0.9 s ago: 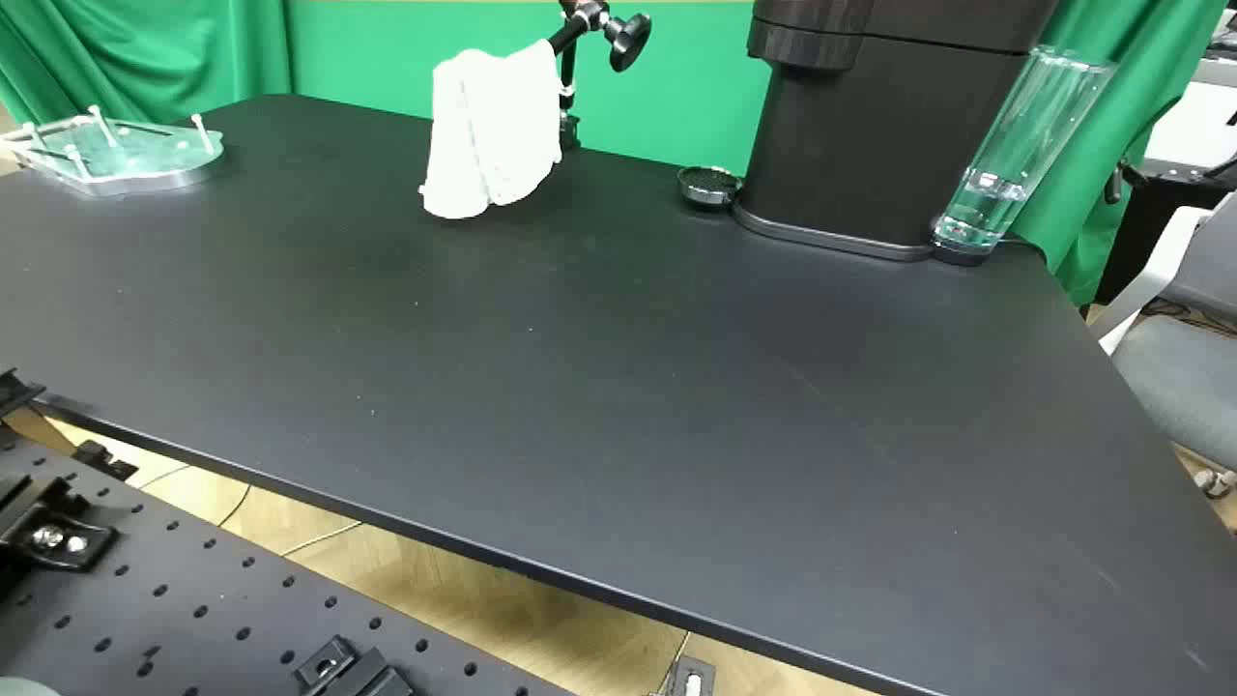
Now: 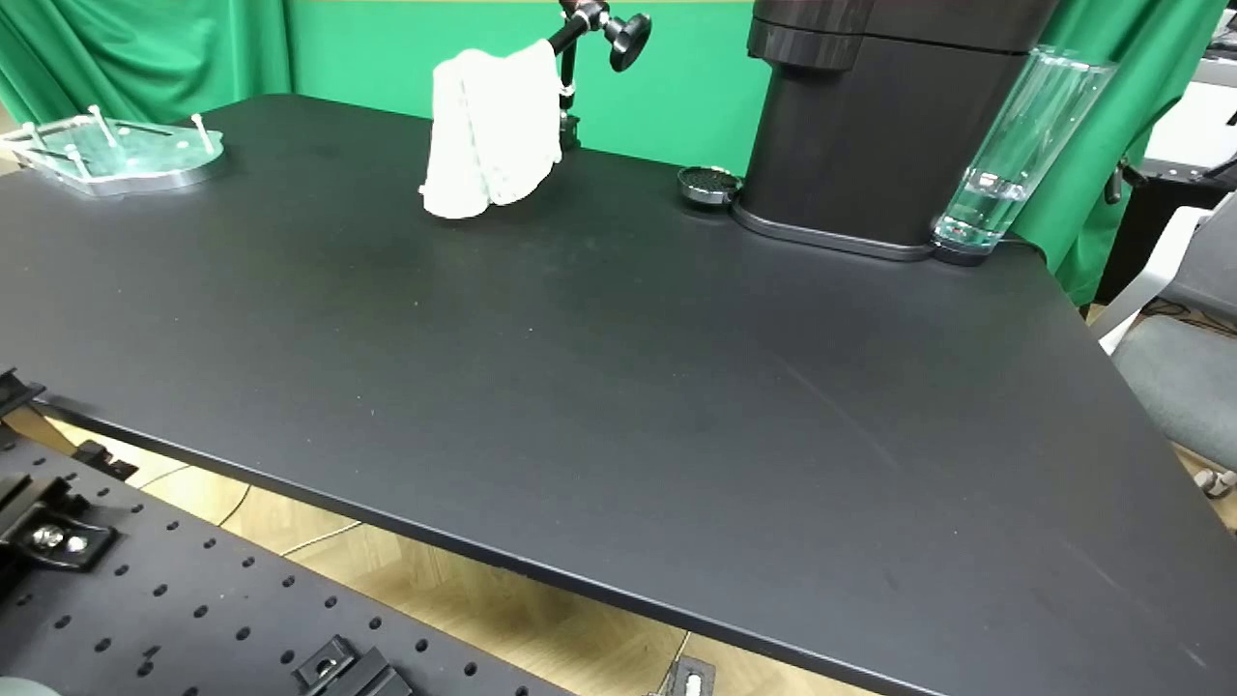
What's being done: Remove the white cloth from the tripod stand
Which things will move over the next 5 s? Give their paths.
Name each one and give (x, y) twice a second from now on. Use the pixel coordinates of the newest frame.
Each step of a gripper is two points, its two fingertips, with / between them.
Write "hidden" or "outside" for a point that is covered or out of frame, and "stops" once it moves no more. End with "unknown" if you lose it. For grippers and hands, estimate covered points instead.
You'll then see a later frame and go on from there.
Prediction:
white cloth: (489, 128) (489, 128) (489, 128) (489, 128) (489, 128) (489, 128) (489, 129) (460, 130) (356, 151) (291, 179) (364, 226)
black robot gripper: outside outside outside (405, 20)/(485, 34) (415, 37)/(486, 50) (428, 62)/(466, 70) (434, 69)/(447, 71) (402, 58)/(415, 60) (307, 48)/(323, 53) (238, 41)/(258, 47) (262, 36)/(294, 47)

